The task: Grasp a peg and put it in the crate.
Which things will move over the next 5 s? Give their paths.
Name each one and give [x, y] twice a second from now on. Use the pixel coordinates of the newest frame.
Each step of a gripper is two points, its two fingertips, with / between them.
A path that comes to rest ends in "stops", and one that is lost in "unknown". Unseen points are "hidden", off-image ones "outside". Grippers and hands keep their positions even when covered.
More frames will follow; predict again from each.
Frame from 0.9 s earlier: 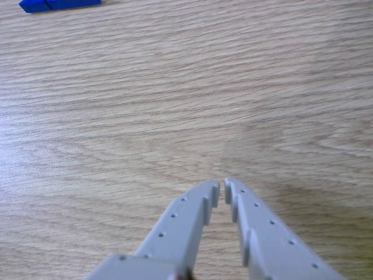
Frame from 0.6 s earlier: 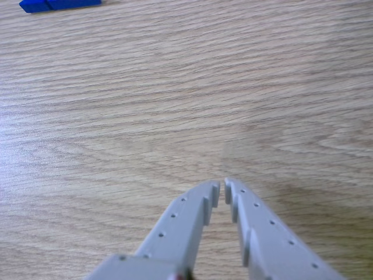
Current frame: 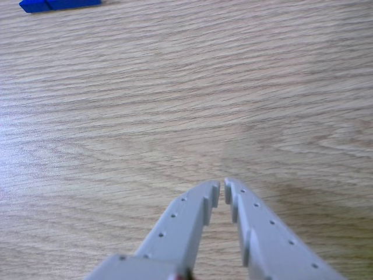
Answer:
blue clothes peg: [59, 3] [59, 3] [59, 3] [59, 3] hidden hidden [305, 2] [330, 63] [273, 85] [200, 141] [200, 181]
white two-finger gripper: [217, 182]/[228, 180] [217, 182]/[228, 180] [217, 182]/[228, 180] [217, 182]/[228, 180] [217, 182]/[228, 180] [217, 182]/[228, 180] [216, 181]/[228, 179] [216, 181]/[228, 179] [207, 180]/[228, 180] [139, 180]/[228, 180] [123, 180]/[228, 180]

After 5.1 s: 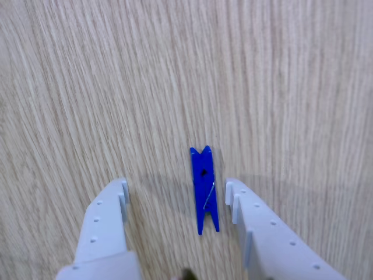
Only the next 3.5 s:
blue clothes peg: [204, 188] [195, 168] [211, 174] [214, 175] stops
white two-finger gripper: [123, 180]/[228, 180] [177, 179]/[229, 180] [195, 181]/[230, 180] [198, 181]/[230, 181] stops

